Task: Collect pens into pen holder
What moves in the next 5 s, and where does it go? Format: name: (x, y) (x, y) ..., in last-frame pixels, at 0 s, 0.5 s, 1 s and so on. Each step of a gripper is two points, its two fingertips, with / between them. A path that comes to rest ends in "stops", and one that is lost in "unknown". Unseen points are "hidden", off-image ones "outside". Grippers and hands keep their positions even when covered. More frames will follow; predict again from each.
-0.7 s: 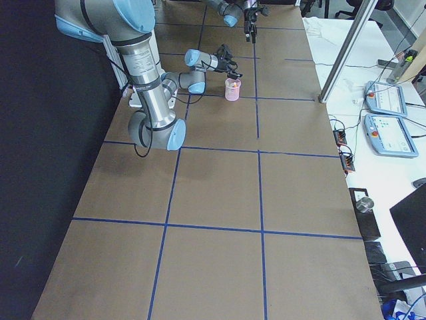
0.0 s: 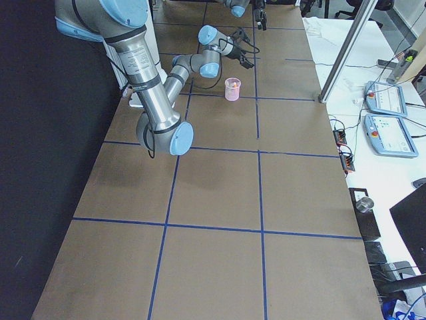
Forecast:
robot's left gripper: (264, 31)/(260, 31) (274, 18)/(271, 20) (280, 4)/(278, 10) outside/(271, 5) outside outside/(245, 1) outside outside stops
robot's right gripper: (246, 55)/(253, 67) (262, 78)/(268, 88) (269, 114)/(277, 124) (269, 136)/(275, 153) (253, 162)/(257, 182) (243, 178)/(245, 199) (232, 191)/(231, 214) (224, 199)/(220, 224) (219, 204)/(215, 229) (220, 208)/(216, 233) (223, 210)/(219, 235)

